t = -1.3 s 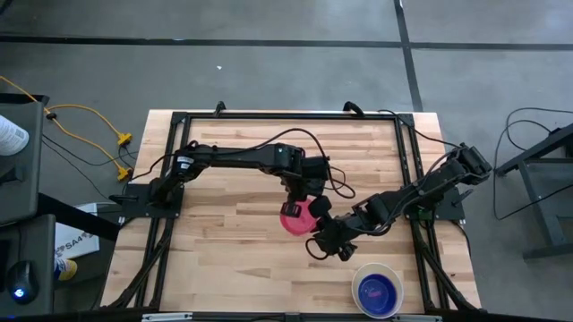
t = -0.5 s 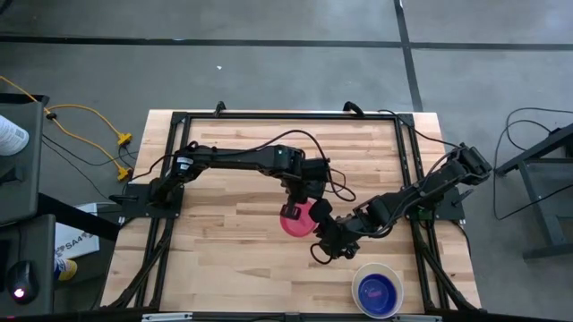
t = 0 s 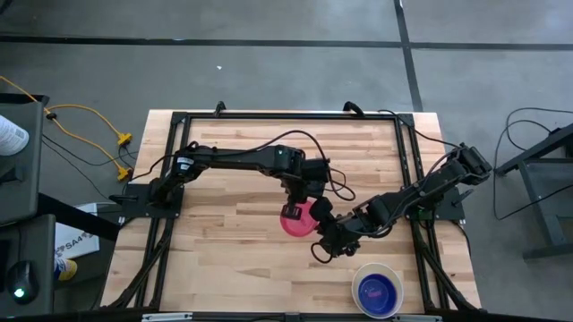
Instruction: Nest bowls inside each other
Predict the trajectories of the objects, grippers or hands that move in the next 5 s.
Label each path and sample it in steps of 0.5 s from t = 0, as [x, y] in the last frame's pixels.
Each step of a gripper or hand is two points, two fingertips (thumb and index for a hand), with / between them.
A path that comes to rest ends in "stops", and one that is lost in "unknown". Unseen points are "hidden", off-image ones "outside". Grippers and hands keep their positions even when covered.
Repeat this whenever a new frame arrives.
pink bowl: [299, 218] [299, 216] [300, 214] [300, 211] [301, 205] [299, 201] [298, 200] [298, 200] [303, 198] [302, 198] [307, 193]
robot's left gripper: [304, 204]/[304, 204] [303, 207]/[303, 207] [303, 203]/[303, 203] [303, 193]/[303, 193] [302, 186]/[302, 186] [299, 183]/[299, 183] [298, 182]/[298, 182] [298, 182]/[298, 182] [302, 181]/[302, 181] [299, 179]/[299, 179] [302, 176]/[302, 176]
robot's right gripper: [316, 227]/[314, 224] [315, 233]/[313, 230] [315, 232]/[313, 230] [316, 231]/[314, 228] [313, 226]/[311, 224] [311, 226]/[309, 223] [311, 226]/[309, 223] [312, 230]/[310, 227] [310, 246]/[308, 244] [306, 240]/[304, 237] [307, 230]/[305, 228]

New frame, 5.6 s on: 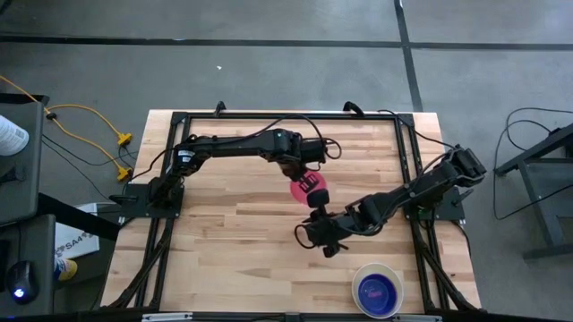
pink bowl: [308, 188] [301, 192] [298, 194] [296, 196] [296, 196] [292, 197] [295, 199] [297, 202] [298, 205] [299, 210] [300, 215]
robot's left gripper: [298, 173]/[298, 173] [288, 178]/[288, 178] [287, 180]/[287, 180] [285, 182]/[285, 182] [285, 182]/[285, 182] [281, 183]/[281, 183] [285, 184]/[285, 184] [286, 187]/[286, 188] [290, 191]/[290, 191] [293, 193]/[293, 193] [295, 198]/[295, 198]

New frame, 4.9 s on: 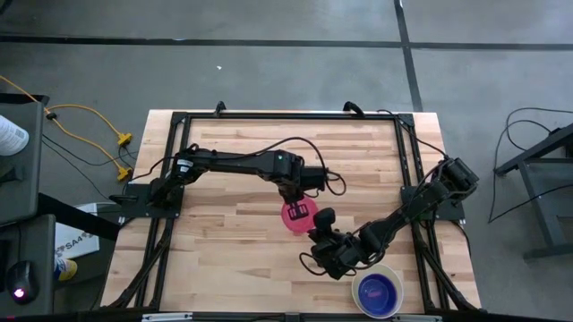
pink bowl: [300, 215] [302, 218] [304, 224] [304, 223] [309, 221] [325, 226] [360, 243] [382, 270] [382, 284] [378, 290] [377, 292]
robot's left gripper: [294, 198]/[294, 198] [299, 199]/[299, 199] [306, 212]/[306, 212] [308, 207]/[308, 210] [315, 202]/[313, 209] [309, 185]/[306, 193] [299, 182]/[296, 191] [297, 190]/[295, 198] [296, 191]/[294, 200] stops
robot's right gripper: [309, 233]/[309, 230] [311, 232]/[310, 229] [310, 232]/[309, 232] [309, 232]/[309, 232] [310, 236]/[310, 236] [325, 240]/[325, 240] [356, 261]/[356, 260] [381, 290]/[381, 290] [383, 302]/[383, 302] [376, 310]/[376, 310] [376, 316]/[376, 308]

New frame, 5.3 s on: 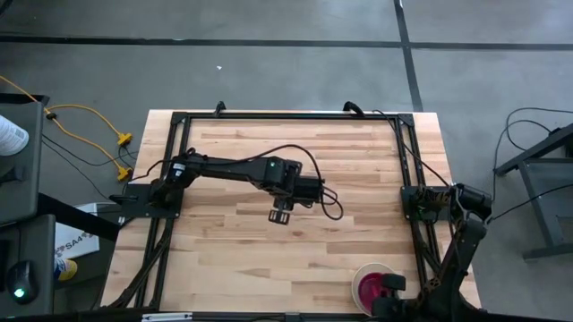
robot's left gripper: [292, 191]/[289, 199] [277, 195]/[274, 204] [241, 193]/[240, 201] [233, 186]/[233, 194] [235, 180]/[235, 189] [234, 179]/[235, 187] [235, 179]/[236, 187] [236, 178]/[238, 186] [236, 178]/[237, 186] [237, 184]/[237, 192] [232, 189]/[231, 197]
robot's right gripper: [375, 317]/[375, 306] [346, 286]/[345, 274] [340, 246]/[341, 234] [342, 227]/[342, 216] [352, 230]/[349, 220] [363, 227]/[359, 217] [368, 234]/[362, 225] [375, 245]/[368, 236] stops

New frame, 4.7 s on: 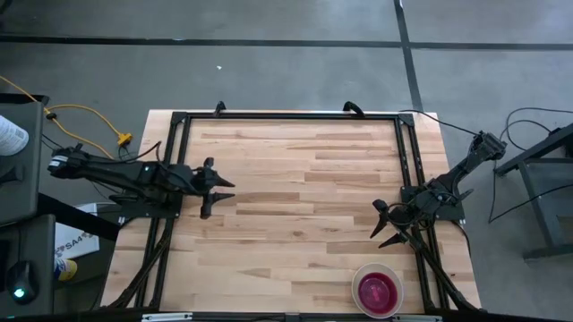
robot's left gripper: [236, 186]/[235, 194] [230, 187]/[230, 195] [230, 189]/[230, 197] [230, 191]/[229, 200] [223, 216]/[220, 223] [220, 220]/[217, 226] [220, 220]/[217, 226] [220, 220]/[217, 226] [220, 220]/[217, 226] [222, 217]/[219, 223] [226, 211]/[223, 218]

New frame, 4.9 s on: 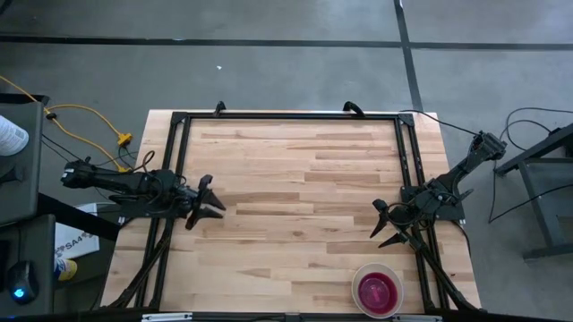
human hand: outside outside outside outside outside outside outside outside [1, 312]/[9, 287] [1, 303]/[8, 279] [2, 297]/[7, 274]
robot's left gripper: [225, 213]/[222, 220] [230, 199]/[229, 206] [229, 203]/[228, 208] [229, 202]/[228, 208] [230, 201]/[228, 207] [228, 206]/[226, 214] stops

